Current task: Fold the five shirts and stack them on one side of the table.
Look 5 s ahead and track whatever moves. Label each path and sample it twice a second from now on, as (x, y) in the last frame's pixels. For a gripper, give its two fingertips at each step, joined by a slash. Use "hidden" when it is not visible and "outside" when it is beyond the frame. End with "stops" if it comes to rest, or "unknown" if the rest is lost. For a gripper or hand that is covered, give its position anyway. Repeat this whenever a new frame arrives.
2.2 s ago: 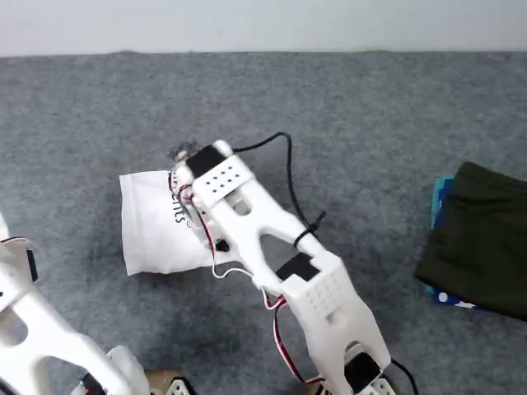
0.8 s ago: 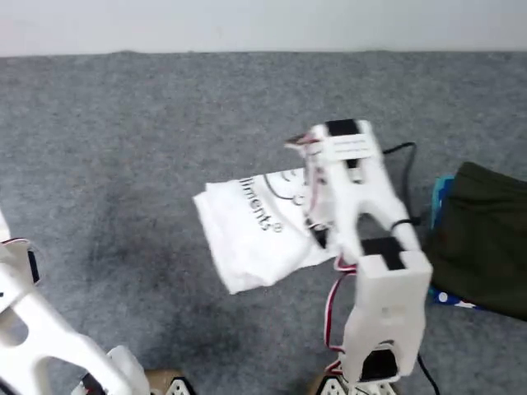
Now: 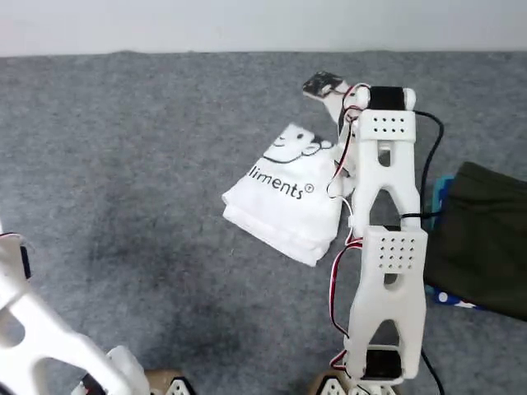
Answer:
white printed shirt: (300, 193) (299, 196) (299, 196) (294, 192) (289, 189) stops
left gripper: (16, 261)/(6, 264) (13, 259)/(2, 263) (13, 259)/(2, 263) (13, 259)/(2, 263) (13, 259)/(2, 263) (14, 260)/(3, 263) (14, 260)/(3, 263) (14, 260)/(3, 263) (15, 259)/(5, 262) (23, 255)/(12, 257) (29, 252)/(18, 253)
right gripper: (350, 193)/(356, 185) (301, 188)/(307, 181) (247, 215)/(253, 207) (244, 207)/(250, 200) (240, 200)/(247, 193) (244, 184)/(253, 176) (255, 168)/(270, 159) (256, 161)/(283, 156) (262, 163)/(305, 165) (274, 172)/(311, 178) (293, 173)/(310, 179)

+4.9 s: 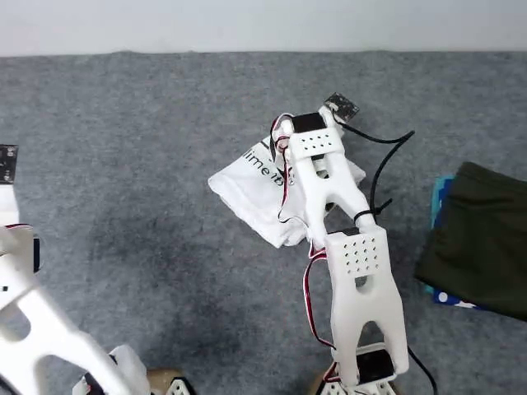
white printed shirt: (286, 185) (292, 186) (324, 184) (402, 202) (457, 221) (488, 233) (492, 237) (495, 237) (502, 236) stops
right gripper: (290, 174)/(308, 181) (305, 167)/(317, 172) (338, 154)/(346, 158) (416, 156)/(425, 160) (480, 176)/(488, 180) (515, 189)/(524, 193) outside outside outside outside outside

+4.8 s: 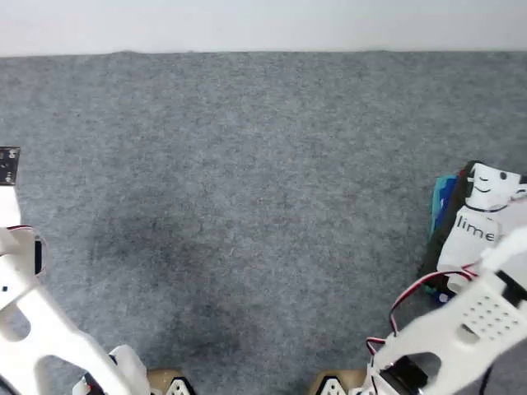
white printed shirt: (504, 235) (495, 233) stops
left gripper: (30, 253)/(19, 254) (30, 253)/(19, 254) (37, 250)/(26, 251) (76, 233)/(65, 234) (118, 217)/(109, 219) (134, 226)/(124, 227) (152, 237)/(143, 238) (167, 244)/(158, 244) (168, 258)/(159, 258) (167, 268)/(158, 267) (167, 268)/(158, 267)
right gripper: outside (494, 189)/(512, 195) (498, 175)/(523, 183) (498, 171)/(518, 178) (455, 194)/(474, 198) (401, 237)/(414, 241) (371, 262)/(382, 264) (357, 277)/(367, 277) (361, 285)/(371, 285) stops

